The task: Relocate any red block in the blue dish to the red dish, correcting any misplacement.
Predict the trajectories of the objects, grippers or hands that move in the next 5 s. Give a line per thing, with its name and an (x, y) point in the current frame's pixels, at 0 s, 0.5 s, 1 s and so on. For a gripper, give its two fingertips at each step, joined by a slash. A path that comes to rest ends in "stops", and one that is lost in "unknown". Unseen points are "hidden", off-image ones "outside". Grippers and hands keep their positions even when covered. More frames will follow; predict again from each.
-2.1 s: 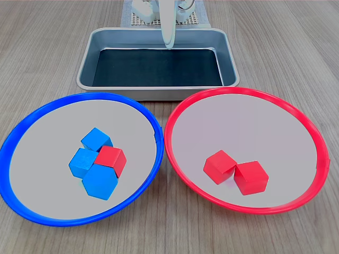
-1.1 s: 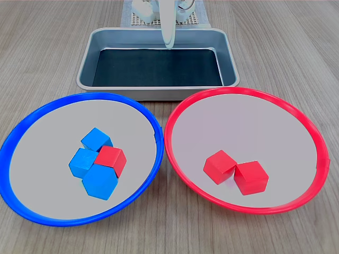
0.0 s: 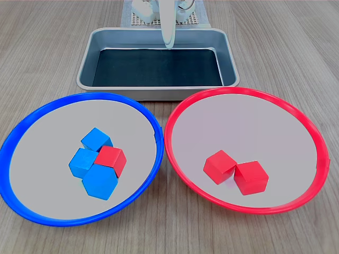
white robot gripper: (169, 48)/(168, 44) (170, 48)/(168, 44) (170, 48)/(169, 44) (165, 36)/(164, 31) (133, 37)/(137, 34) (92, 87)/(108, 91) (86, 117)/(110, 126) (94, 138)/(122, 150) (93, 146)/(123, 160) (95, 151)/(125, 163) (101, 153)/(131, 164)

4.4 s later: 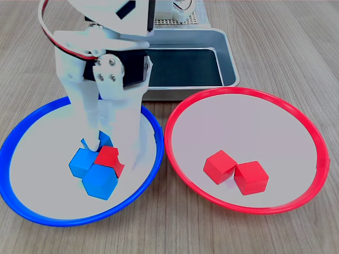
red cube: (111, 161) (113, 162) (111, 161) (106, 160) (106, 158) (105, 153) (113, 138) (158, 122) (237, 122) (246, 134) (237, 142)
blue cube: (97, 142) (93, 142) (83, 138) (70, 142) stops
blue cube: (84, 163) (84, 164) (81, 166) (78, 167) (76, 166) stops
white robot gripper: (94, 150)/(123, 164) (102, 152)/(132, 162) (97, 153)/(127, 168) (91, 153)/(120, 173) (92, 151)/(119, 170) (94, 147)/(118, 166) (103, 133)/(126, 153) (144, 121)/(175, 137) (220, 128)/(257, 134) (229, 138)/(265, 143) (220, 146)/(254, 151)

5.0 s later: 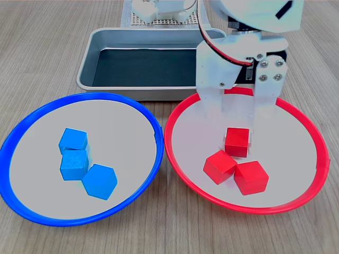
white robot gripper: (220, 146)/(254, 151) (216, 147)/(253, 153) (211, 114)/(248, 117) (205, 66)/(224, 63) (189, 42)/(192, 37) (171, 39)/(171, 35) (161, 38)/(160, 34) (160, 43)/(159, 38) (162, 50)/(160, 46) stops

